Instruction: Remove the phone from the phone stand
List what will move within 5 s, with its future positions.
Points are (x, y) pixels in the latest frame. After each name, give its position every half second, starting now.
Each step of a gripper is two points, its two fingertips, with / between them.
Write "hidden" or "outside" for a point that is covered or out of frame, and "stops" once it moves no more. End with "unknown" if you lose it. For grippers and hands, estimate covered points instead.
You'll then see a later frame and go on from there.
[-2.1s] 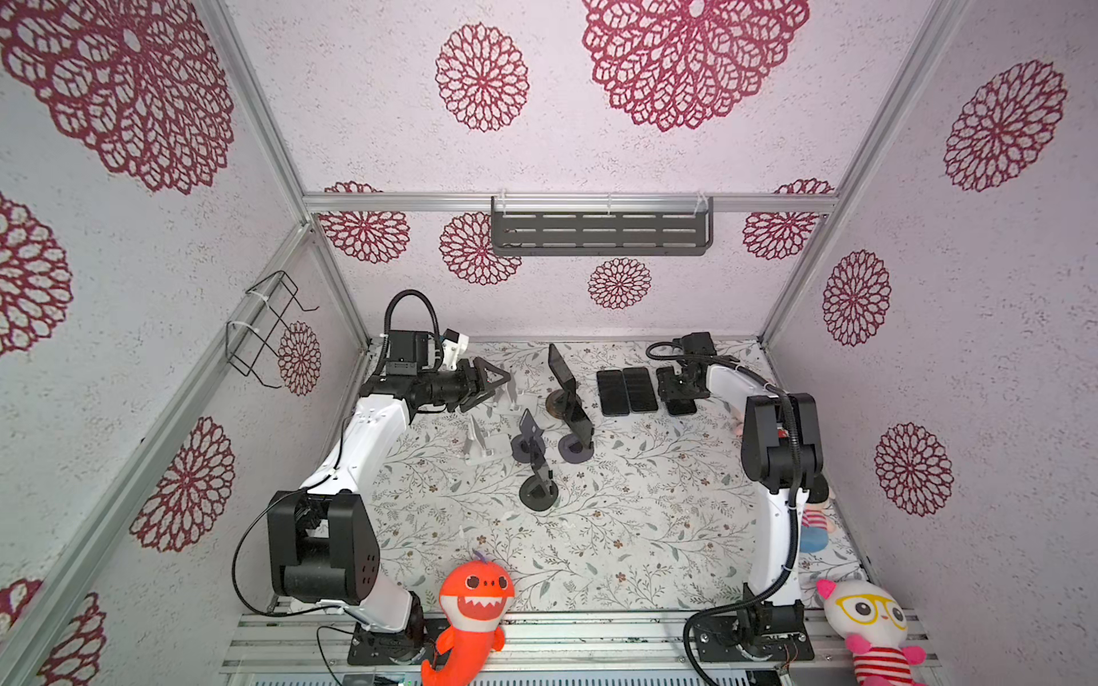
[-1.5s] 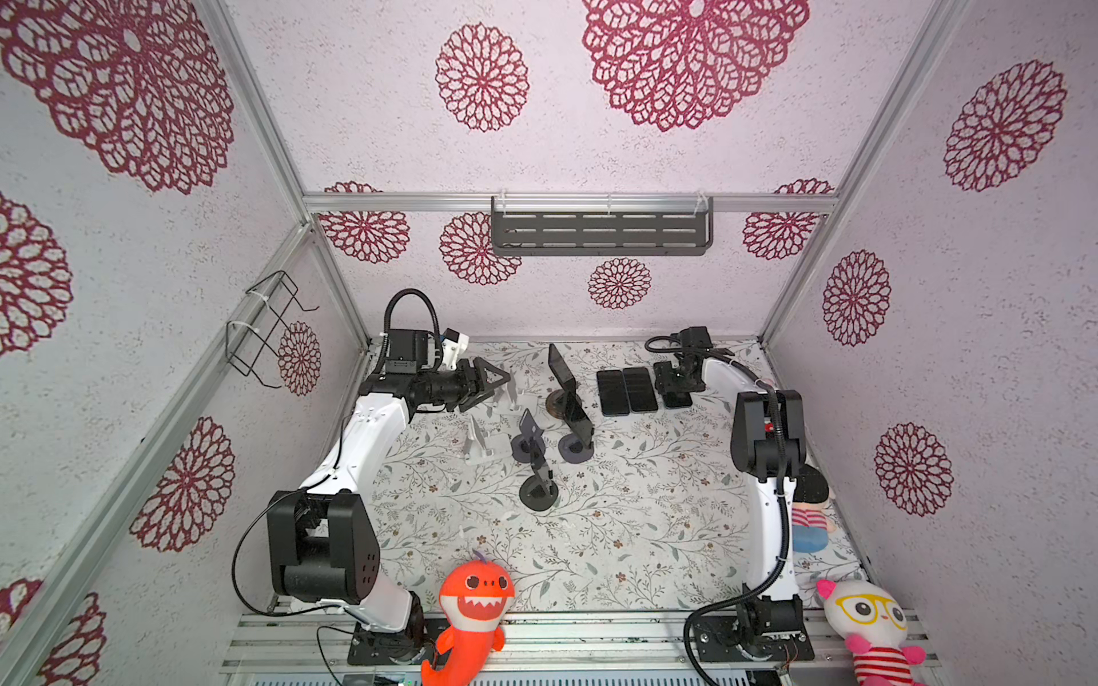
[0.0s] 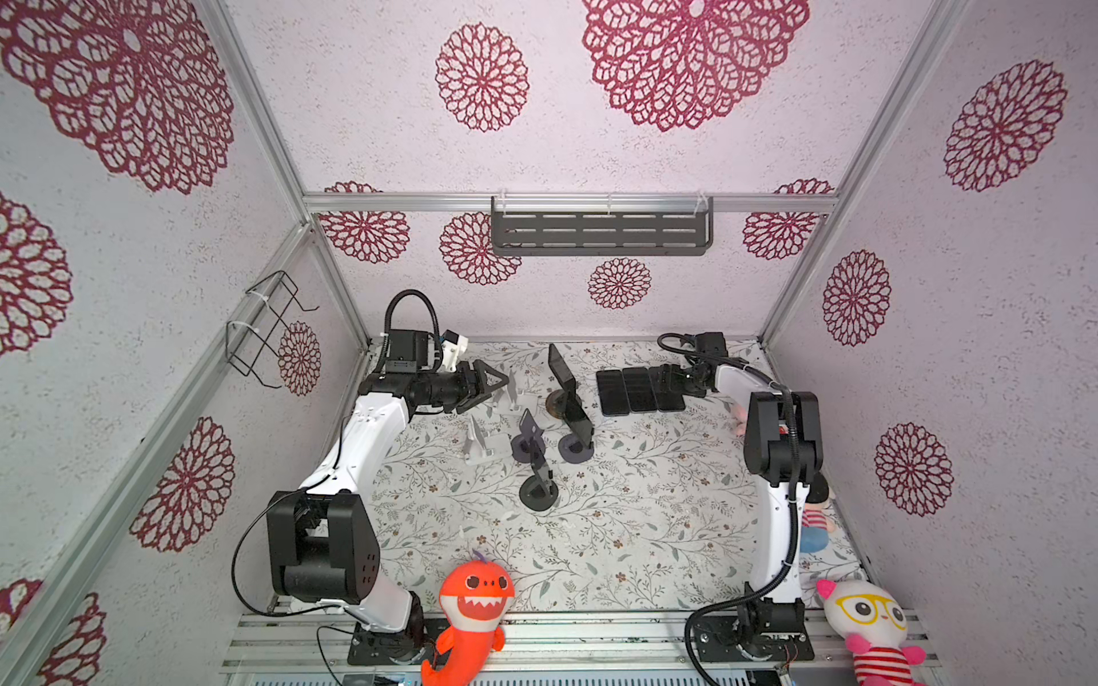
black phone: (563, 367) (563, 367) (563, 367) (563, 367) (563, 367) (563, 366) (564, 363) (570, 356) (580, 353) (581, 361) (569, 396)
robot's left gripper: (491, 394)/(507, 380) (489, 393)/(507, 381) (493, 387)/(515, 377) (523, 353)/(546, 347) (544, 359)/(563, 357) (550, 358)/(556, 358) (554, 357)/(558, 357) (560, 340)/(564, 340) (569, 333)/(573, 332) (557, 344)/(559, 342) (547, 385)/(549, 383)
robot's right gripper: (653, 381)/(679, 386) (666, 375)/(695, 380) (683, 386)/(715, 392) (695, 418)/(728, 426) (699, 430)/(734, 438) (699, 432)/(733, 441) (699, 432)/(733, 440) (694, 426)/(726, 434) (691, 411)/(724, 412) (644, 405)/(676, 391) (586, 418)/(612, 389)

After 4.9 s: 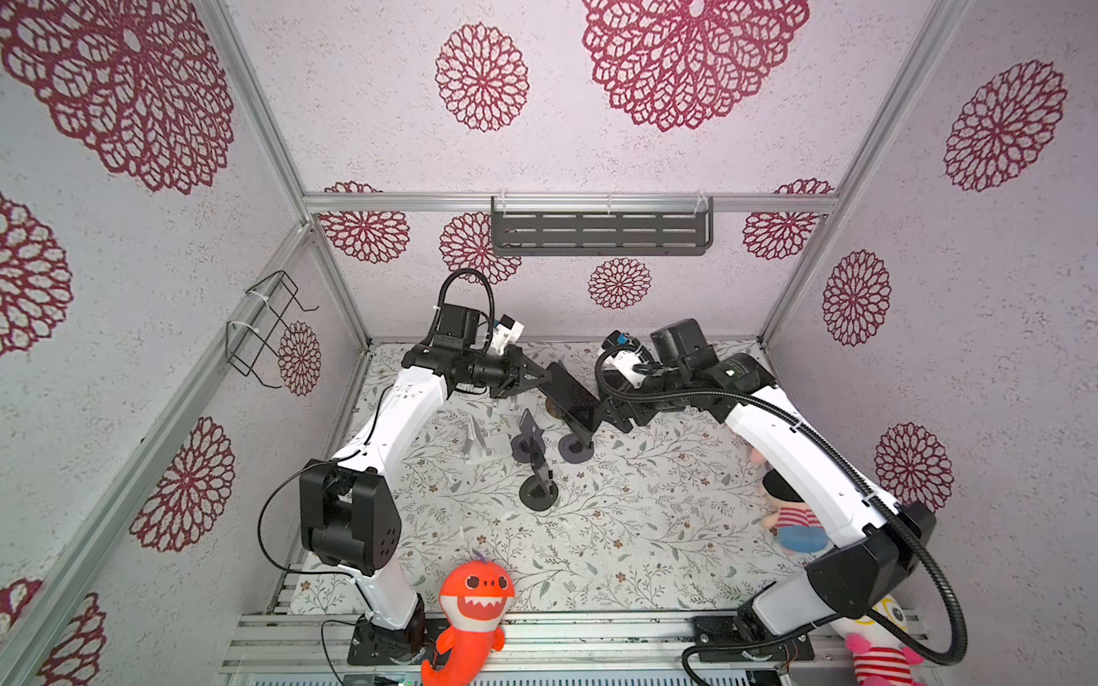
black phone: (570, 394) (566, 401) (563, 403) (563, 402) (564, 401) (578, 399) (630, 412) (691, 429) (689, 443) (684, 439) (681, 437)
robot's left gripper: (548, 379)/(550, 377) (547, 393)/(549, 391) (546, 388)/(548, 386) (545, 388)/(546, 386) (541, 388)/(547, 380) (537, 387)/(545, 378) (532, 388)/(541, 378) (525, 391)/(535, 382) stops
robot's right gripper: (597, 414)/(624, 389) (561, 426)/(585, 395) (558, 427)/(578, 400) (556, 422)/(573, 400) (556, 421)/(574, 400) (567, 411)/(587, 392) (631, 387)/(659, 376) (673, 430)/(703, 426) (671, 449)/(698, 448) (668, 439)/(695, 438) (667, 439)/(696, 437)

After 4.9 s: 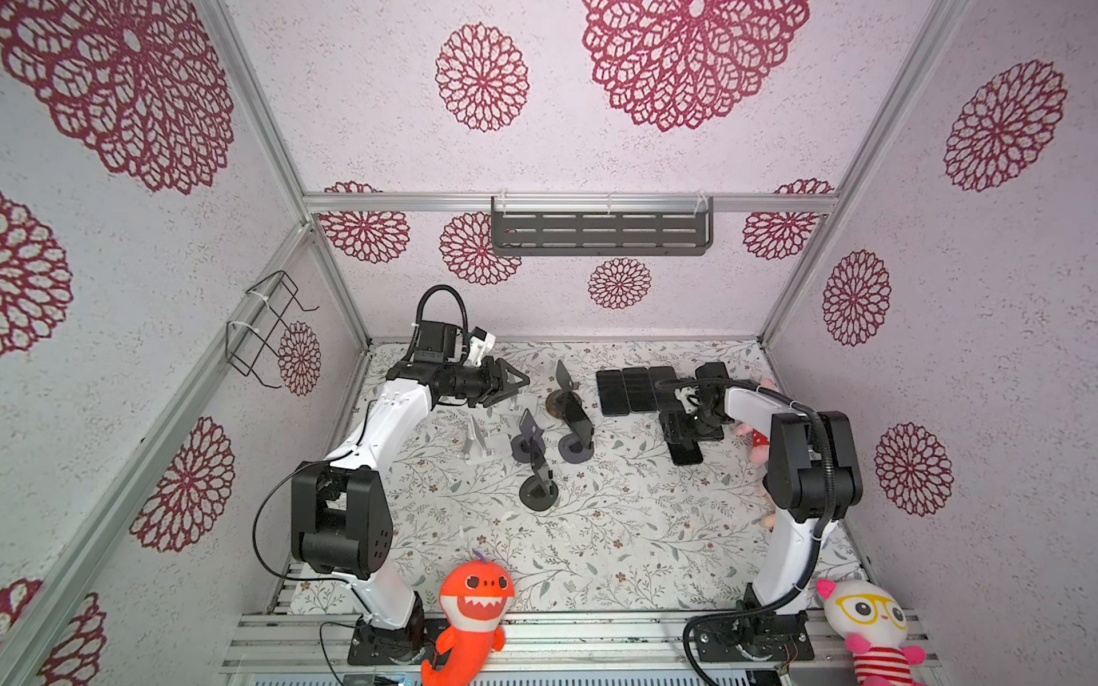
black phone: (539, 458) (539, 458) (539, 458) (539, 458) (539, 458) (539, 458) (539, 456) (540, 454) (544, 447) (552, 432) (559, 418)
robot's left gripper: (517, 390)/(528, 381) (517, 390)/(528, 381) (503, 395)/(521, 386) (513, 425)/(544, 420) (520, 459)/(555, 455) (530, 464)/(551, 460) (534, 462)/(542, 460) (535, 460)/(540, 459) (536, 450)/(540, 450) (516, 406)/(520, 406) (541, 406)/(544, 405)
robot's right gripper: (666, 439)/(696, 437) (666, 437)/(697, 435) (682, 409)/(719, 409) (691, 429)/(731, 433) (693, 432)/(734, 438) (694, 437)/(735, 442) (693, 439)/(734, 443) (673, 443)/(711, 446) (659, 437)/(691, 435) (655, 415)/(686, 401) (612, 425)/(641, 395)

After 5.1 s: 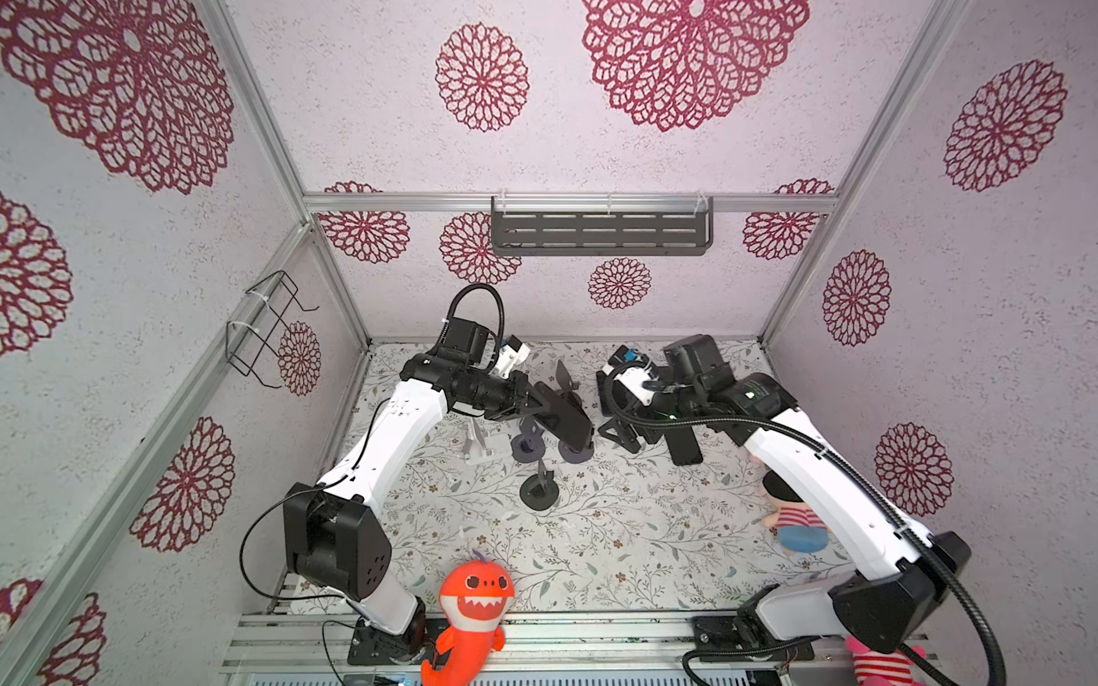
black phone: (561, 415) (559, 420) (557, 421) (558, 418) (569, 415) (600, 410) (629, 420) (646, 435) (654, 444) stops
robot's left gripper: (545, 408)/(548, 407) (553, 413)/(556, 412) (554, 413)/(556, 412) (553, 412)/(555, 410) (550, 412)/(559, 406) (534, 403)/(547, 393) (519, 398)/(533, 388) (510, 395)/(525, 386) stops
robot's right gripper: (600, 432)/(627, 400) (570, 448)/(589, 410) (564, 445)/(580, 412) (564, 440)/(578, 412) (564, 435)/(581, 408) (594, 424)/(616, 403) (649, 414)/(680, 409) (647, 435)/(677, 432) (640, 452)/(669, 450) stops

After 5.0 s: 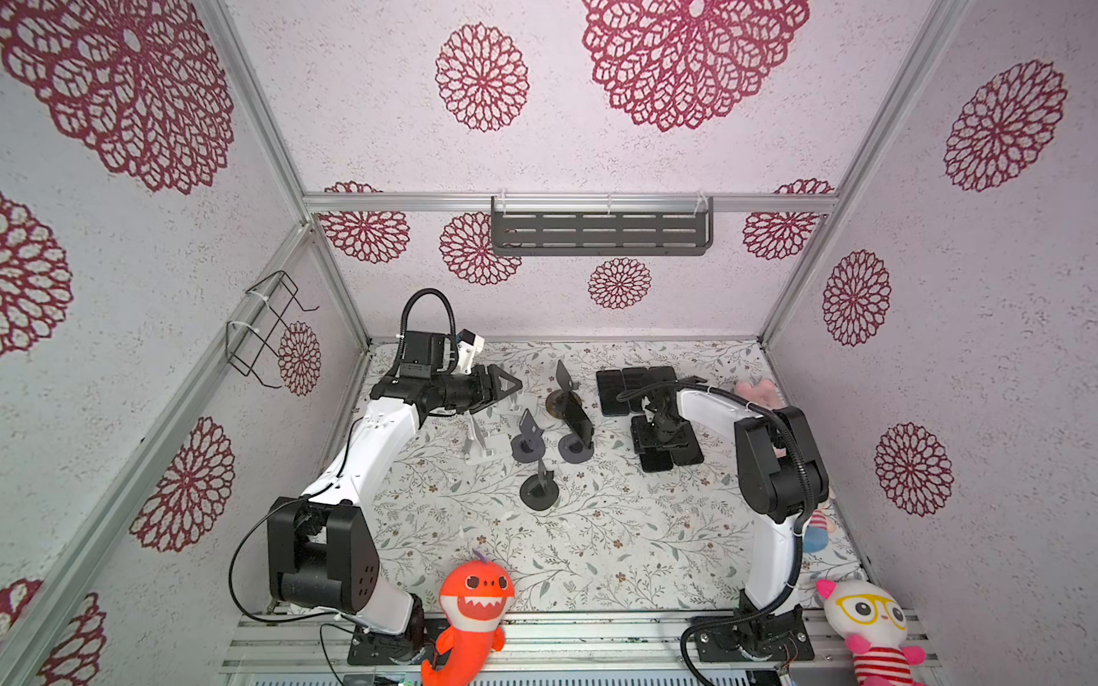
robot's left gripper: (505, 394)/(521, 385) (504, 394)/(520, 385) (503, 394)/(520, 384) (503, 394)/(519, 384) (503, 394)/(519, 384) (503, 394)/(519, 385) (501, 404)/(526, 395) (545, 386)/(577, 388) (558, 403)/(577, 405) (566, 409)/(573, 409) (569, 408)/(573, 408)
robot's right gripper: (638, 451)/(667, 449) (636, 449)/(669, 446) (634, 447)/(666, 444) (623, 448)/(636, 446) (626, 452)/(637, 450) (622, 446)/(642, 443) (629, 423)/(663, 418) (652, 425)/(683, 422) (665, 441)/(695, 438) stops

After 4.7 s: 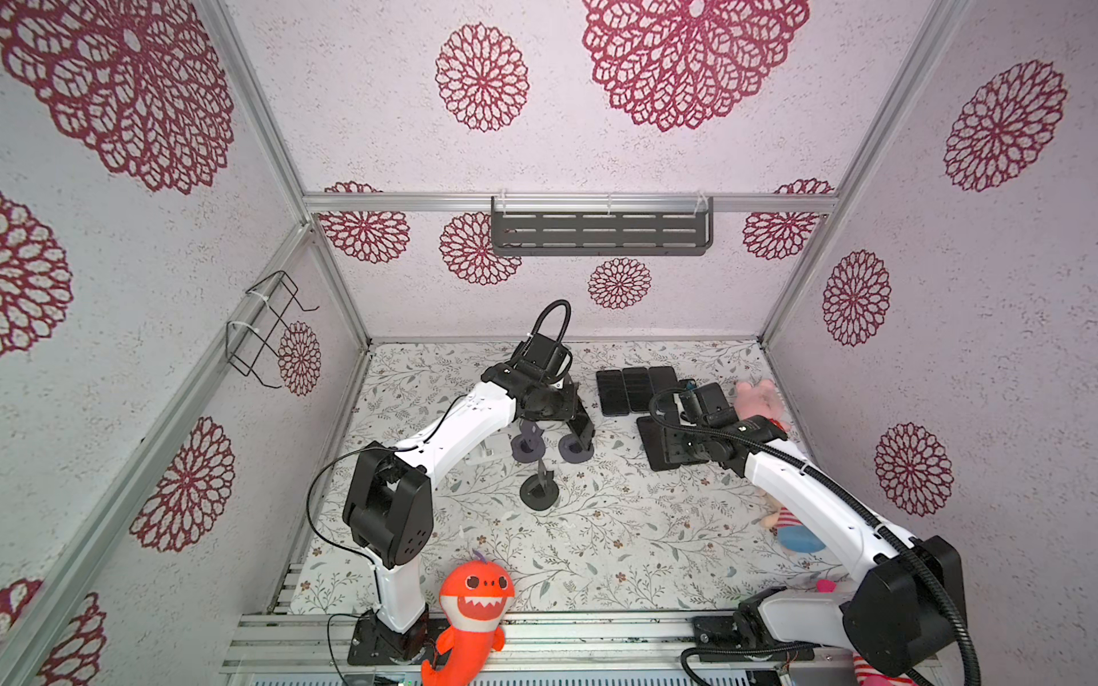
black phone: (578, 417) (580, 410) (588, 393) (568, 412) (562, 423) (558, 430) (559, 429) (579, 427) (628, 427) (626, 441) (623, 442)
robot's left gripper: (567, 409)/(572, 409) (572, 402)/(576, 402) (575, 379)/(579, 378) (543, 400)/(546, 399) (541, 417)/(543, 416) (540, 415)/(543, 413) (539, 414)/(542, 413) (523, 411)/(536, 401) (508, 397)/(523, 387) stops
robot's right gripper: (665, 444)/(694, 441) (660, 437)/(688, 434) (655, 423)/(682, 417) (594, 428)/(628, 403) (554, 450)/(579, 417) (550, 450)/(570, 422) (550, 447)/(568, 422) (567, 440)/(590, 420) (614, 427)/(643, 420) (610, 444)/(638, 440) (608, 445)/(635, 442)

